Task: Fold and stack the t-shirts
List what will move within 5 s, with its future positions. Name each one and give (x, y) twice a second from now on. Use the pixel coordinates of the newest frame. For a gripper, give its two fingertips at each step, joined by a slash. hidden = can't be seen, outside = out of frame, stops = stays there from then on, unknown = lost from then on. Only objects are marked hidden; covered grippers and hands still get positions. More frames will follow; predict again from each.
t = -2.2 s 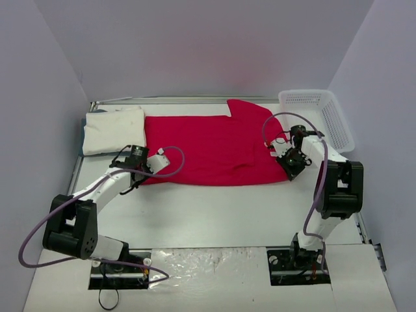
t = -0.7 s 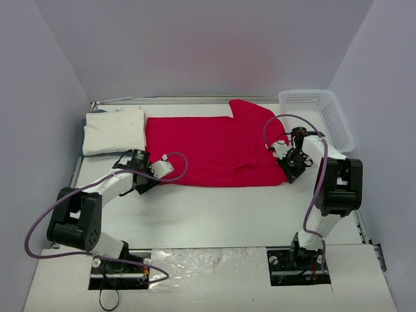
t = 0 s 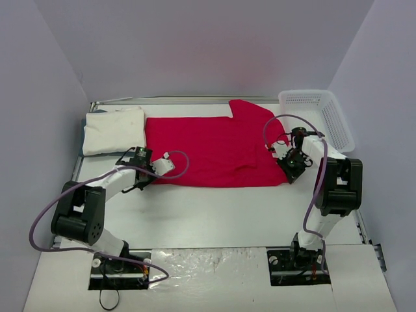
red t-shirt: (220, 150) (219, 153) (219, 159) (217, 165) stops
left gripper: (142, 189)/(144, 187) (138, 190)/(140, 189) (134, 195)/(137, 195) (126, 207)/(138, 202) (131, 200)/(147, 190) (137, 193)/(150, 180) (137, 191)/(151, 178) (137, 190)/(151, 177) (137, 190)/(151, 177) (138, 190)/(151, 177) (140, 183)/(146, 178)
right gripper: (289, 183)/(292, 183) (294, 186)/(296, 186) (295, 192)/(298, 192) (286, 182)/(297, 199) (268, 169)/(282, 189) (248, 170)/(263, 190) (241, 171)/(255, 192) (237, 168)/(251, 188) (227, 160)/(241, 180) (224, 152)/(237, 171) (249, 161)/(254, 167)

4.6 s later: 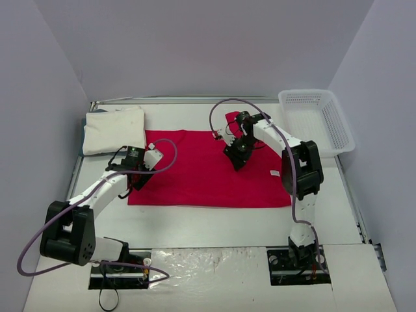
red t-shirt: (217, 166) (217, 166) (218, 167) (219, 167) (219, 171) (219, 176) stops
left gripper: (138, 190)/(151, 177) (140, 182)/(145, 178) (144, 178)/(147, 177) (147, 178)/(149, 177) (145, 185)/(148, 185) (143, 193)/(146, 192) (144, 185)/(149, 181) (148, 151)/(161, 141) (155, 145)/(169, 135) (149, 143)/(163, 131) (147, 144)/(160, 133)
right gripper: (224, 151)/(237, 170) (252, 162)/(256, 166) (264, 167)/(267, 167) (266, 168)/(268, 168) (267, 173)/(269, 173) (267, 179)/(270, 179) (264, 170)/(269, 175) (253, 140)/(264, 161) (251, 145)/(262, 167) (250, 149)/(261, 170) (250, 149)/(261, 171)

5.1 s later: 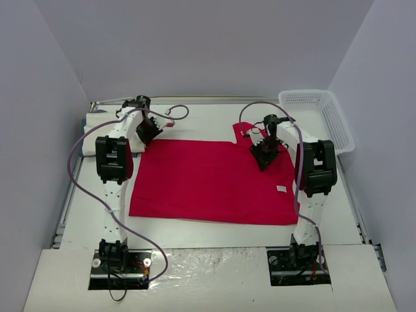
left gripper: (146, 144)/(159, 133) (144, 144)/(147, 142) (142, 140)/(144, 140) (148, 149)/(150, 149) (149, 150)/(151, 150) (149, 152)/(151, 152) (149, 153)/(152, 153) stops
right gripper: (250, 150)/(261, 171) (250, 148)/(261, 170) (252, 127)/(262, 147) (249, 119)/(259, 138) (250, 111)/(258, 129) (256, 124)/(261, 133) (260, 136)/(263, 137) (255, 143)/(258, 144) (246, 161)/(249, 162) (245, 150)/(248, 151) (243, 144)/(246, 145)

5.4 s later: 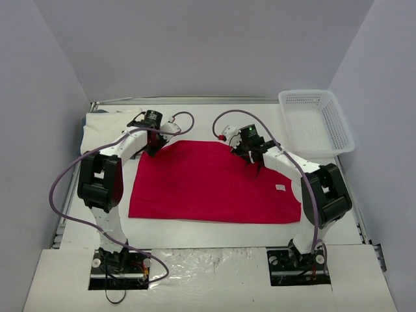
left gripper: (150, 156)/(152, 155) (150, 156)/(153, 155) (150, 159)/(153, 158) (147, 157)/(150, 157) (147, 157)/(150, 157) (147, 157)/(150, 157) (146, 151)/(148, 151) (144, 143)/(147, 143) (142, 139)/(145, 139) (138, 147)/(140, 147) (135, 154)/(137, 154)
right gripper: (243, 158)/(246, 160) (220, 162)/(237, 174) (223, 149)/(241, 165) (234, 144)/(245, 161) (242, 164)/(244, 164) (247, 159)/(249, 160) (256, 145)/(259, 146) (266, 129)/(269, 130) (269, 126)/(272, 127) (275, 123)/(278, 124) (278, 138)/(281, 139)

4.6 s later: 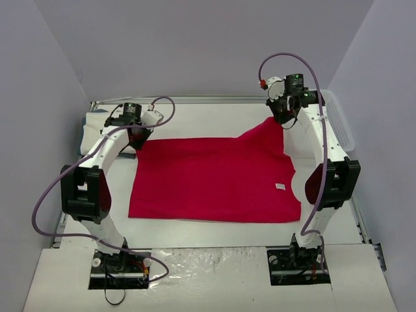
red t-shirt: (217, 177) (215, 184) (213, 189) (213, 191) stops
left gripper: (136, 150)/(139, 150) (134, 156)/(137, 156) (132, 162)/(135, 162) (131, 168)/(134, 168) (130, 175)/(132, 175) (129, 183)/(133, 181) (129, 189)/(143, 177) (132, 190)/(145, 177) stops
right gripper: (277, 122)/(280, 123) (279, 143)/(282, 144) (280, 160)/(282, 161) (280, 170)/(283, 170) (280, 181)/(283, 181) (278, 188)/(282, 192) (265, 173)/(278, 197) (261, 168)/(273, 192) (256, 167)/(267, 191) (253, 168)/(262, 190) (260, 188)/(262, 189)

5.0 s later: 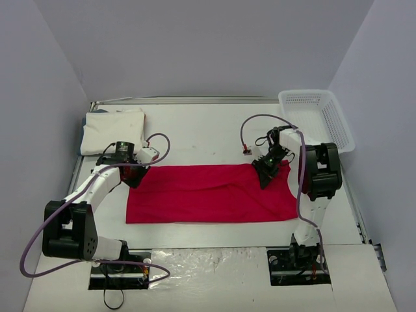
red t-shirt: (213, 194) (213, 194) (213, 194) (213, 194) (213, 194) (211, 188) (209, 183) (207, 175) (212, 171) (217, 174) (218, 177)
left gripper: (134, 188)/(146, 174) (133, 187)/(144, 174) (133, 187)/(144, 174) (133, 188)/(144, 174) (134, 188)/(145, 175) (137, 186)/(145, 178) (141, 184)/(144, 182) (153, 191)/(155, 191) (176, 199)/(178, 199) (199, 215)/(202, 215) (211, 221)/(213, 220)
right gripper: (261, 188)/(263, 189) (250, 189)/(253, 189) (252, 199)/(255, 199) (243, 208)/(246, 208) (249, 202)/(251, 203) (252, 190)/(254, 191) (255, 178)/(257, 178) (247, 151)/(250, 152) (238, 136)/(241, 136) (225, 133)/(227, 134) (218, 133)/(221, 133)

